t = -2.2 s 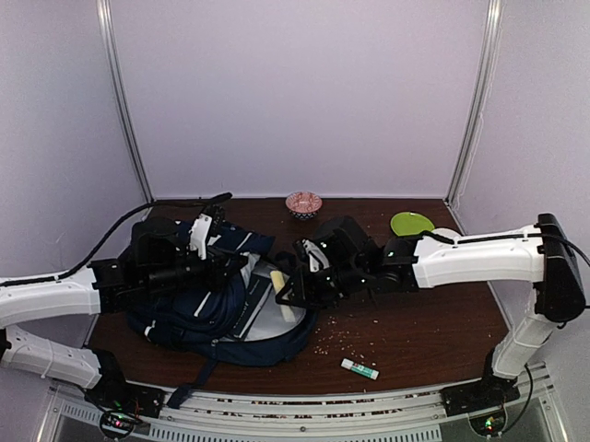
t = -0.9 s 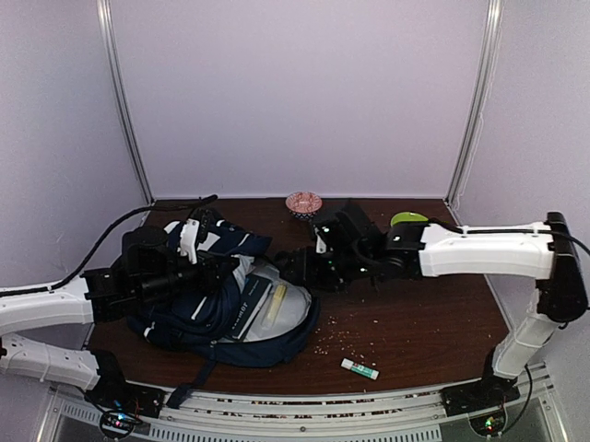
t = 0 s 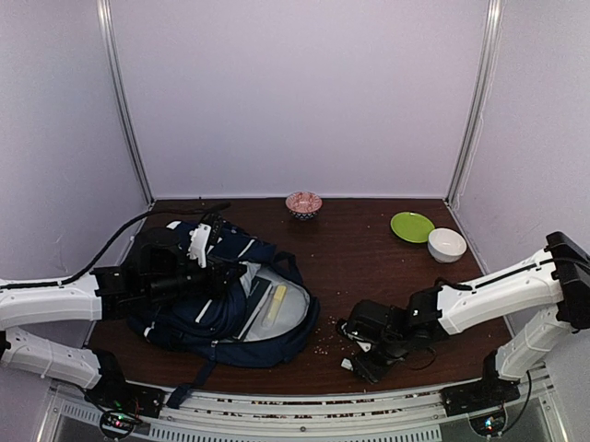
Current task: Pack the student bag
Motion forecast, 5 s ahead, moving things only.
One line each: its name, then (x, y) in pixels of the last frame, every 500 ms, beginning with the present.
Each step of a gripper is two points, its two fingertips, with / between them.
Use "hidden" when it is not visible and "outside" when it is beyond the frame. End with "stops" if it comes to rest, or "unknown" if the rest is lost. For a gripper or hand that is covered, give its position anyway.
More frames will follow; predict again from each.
white and green glue stick: (360, 369) (357, 356) (353, 353) (350, 343) (323, 296) (275, 292) (266, 281) (270, 279) (271, 288) (261, 313) (271, 327)
left gripper: (246, 267)/(243, 273) (246, 267)/(243, 273) (246, 267)/(243, 273) (245, 267)/(243, 272) (241, 266)/(238, 271) (232, 265)/(230, 271) stops
right gripper: (355, 371)/(372, 381) (355, 360)/(367, 370) (352, 363)/(363, 363) (348, 353)/(358, 351) (320, 305)/(327, 299) (273, 302)/(280, 297) (264, 292)/(272, 288) (268, 290)/(275, 285) (269, 297)/(277, 292) (257, 317)/(265, 309) (264, 330)/(273, 323)

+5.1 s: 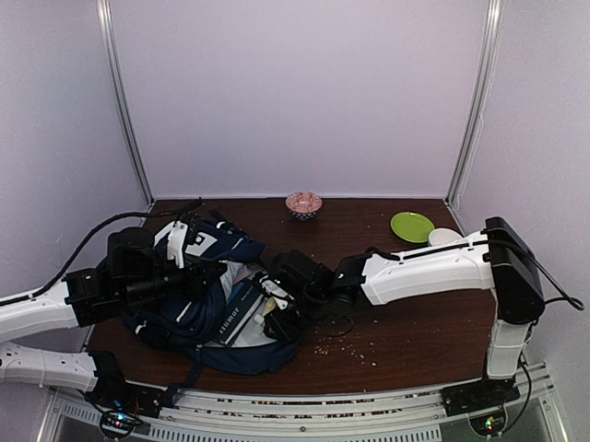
navy blue backpack: (216, 296) (218, 296) (218, 296) (219, 296) (230, 299) (237, 299) (238, 298) (238, 298) (238, 296) (238, 290) (238, 277)
white and green glue stick: (273, 329) (269, 327) (271, 325) (272, 322) (292, 321) (305, 322) (306, 323) (306, 323) hidden hidden hidden
left gripper: (228, 265)/(226, 271) (235, 271)/(232, 276) (246, 269)/(243, 275) (257, 268)/(254, 274) (288, 274)/(285, 281) (275, 277)/(269, 287) (217, 297)/(212, 309) (184, 320)/(182, 329) (182, 316)/(180, 325) (183, 302)/(181, 310) (185, 278)/(182, 286)
right gripper: (265, 332)/(275, 325) (295, 286)/(295, 268) (301, 296)/(302, 283) (308, 306)/(309, 299) (325, 308)/(325, 301) (332, 307)/(332, 300) (330, 306)/(330, 298) (329, 306)/(329, 299) (326, 302)/(326, 295) (321, 289)/(321, 282) (319, 267)/(319, 259)

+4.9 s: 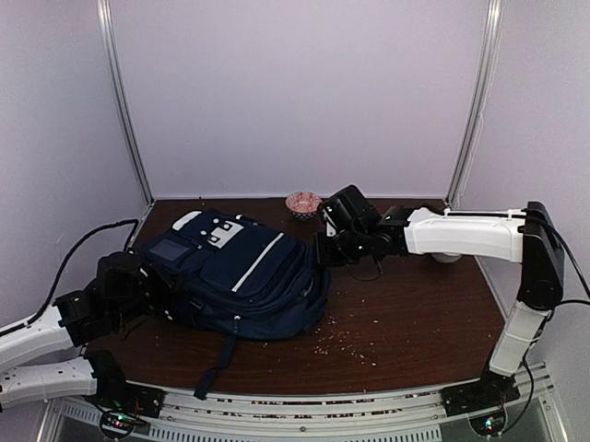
navy blue backpack: (236, 278) (247, 274) (246, 274) (245, 273) (241, 262) (247, 269) stops
left gripper: (182, 280)/(179, 288) (201, 270)/(197, 278) (199, 267)/(195, 275) (199, 267)/(195, 275) (199, 264)/(195, 273) (205, 262)/(201, 273) (219, 260)/(213, 276) (257, 320)/(242, 333) (259, 320)/(242, 332) (258, 316)/(242, 328) (251, 303)/(237, 316)
right gripper: (315, 262)/(315, 255) (334, 286)/(334, 278) (331, 289)/(331, 278) (325, 295)/(325, 287) (317, 262)/(317, 255) (325, 290)/(325, 280) (326, 295)/(327, 282) (325, 307)/(328, 295) (329, 304)/(332, 295) (329, 302)/(332, 294) (321, 296)/(324, 288)

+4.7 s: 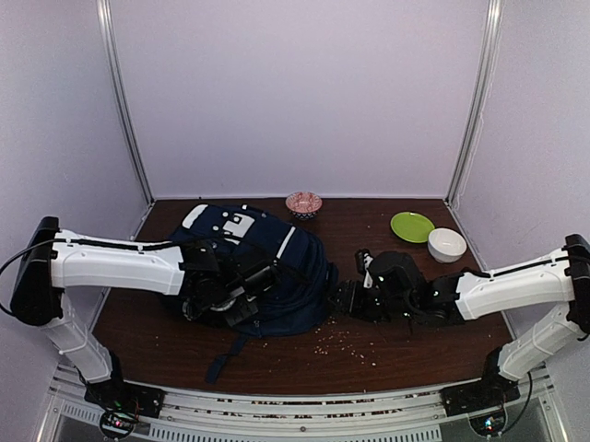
navy blue backpack: (248, 272) (246, 271) (250, 271) (252, 271) (252, 271) (252, 271) (252, 271) (254, 271) (257, 272) stops
left gripper: (257, 313)/(242, 326) (247, 297)/(233, 309) (253, 295)/(241, 306) (255, 295)/(244, 305) (256, 295)/(245, 305) (256, 295)/(246, 304) (256, 295)/(246, 304) (257, 296)/(247, 306) (258, 301)/(247, 312) (259, 307)/(247, 318) (251, 312)/(242, 325)
right gripper: (328, 301)/(331, 294) (315, 293)/(320, 285) (293, 317)/(295, 305) (282, 326)/(284, 312) (283, 323)/(285, 311) (283, 320)/(286, 310) (286, 317)/(288, 308) (298, 313)/(299, 305) (316, 312)/(317, 303) (334, 310)/(334, 301) (345, 309)/(345, 299)

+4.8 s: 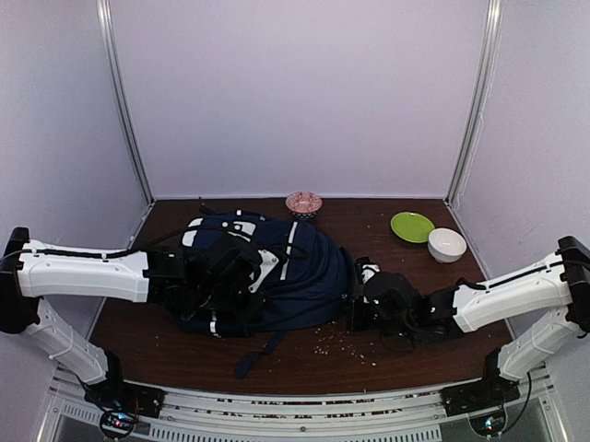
navy blue backpack: (262, 274) (260, 274) (258, 274) (257, 274) (257, 275) (256, 272) (254, 268) stops
left gripper: (259, 311)/(247, 322) (235, 314)/(230, 331) (213, 313)/(213, 333) (204, 294)/(199, 305) (206, 306)/(202, 315) (198, 289)/(194, 298) (190, 271)/(187, 279) (188, 252)/(185, 261) (176, 239)/(172, 254) (251, 295)/(246, 314) (278, 312)/(264, 328)
right gripper: (346, 309)/(346, 299) (345, 309)/(345, 299) (344, 310)/(344, 299) (343, 310)/(343, 300) (343, 311)/(343, 301) (334, 313)/(334, 303) (324, 314)/(325, 306) (317, 313)/(318, 305) (309, 311)/(309, 304) stops

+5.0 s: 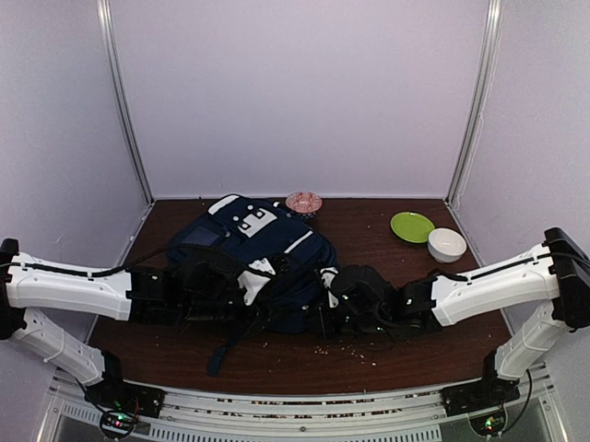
navy blue backpack: (252, 265) (252, 265) (253, 266) (253, 267) (255, 268) (256, 269) (255, 271) (255, 274) (259, 274) (254, 278) (246, 283)
left gripper: (280, 313)/(265, 329) (288, 311)/(277, 324) (284, 311)/(278, 319) (279, 312)/(274, 319) (278, 313)/(272, 320) (273, 314)/(268, 321) (260, 317)/(254, 324) (253, 312)/(244, 325) (204, 261)/(199, 278) (192, 266)/(189, 275) (194, 255)/(191, 264)
right gripper: (305, 314)/(306, 307) (305, 316)/(306, 308) (307, 315)/(308, 308) (310, 316)/(311, 308) (320, 311)/(321, 304) (334, 302)/(335, 295) (336, 298)/(338, 289) (335, 304)/(337, 290) (328, 261)/(330, 250) (320, 282)/(321, 271) (293, 315)/(300, 300)

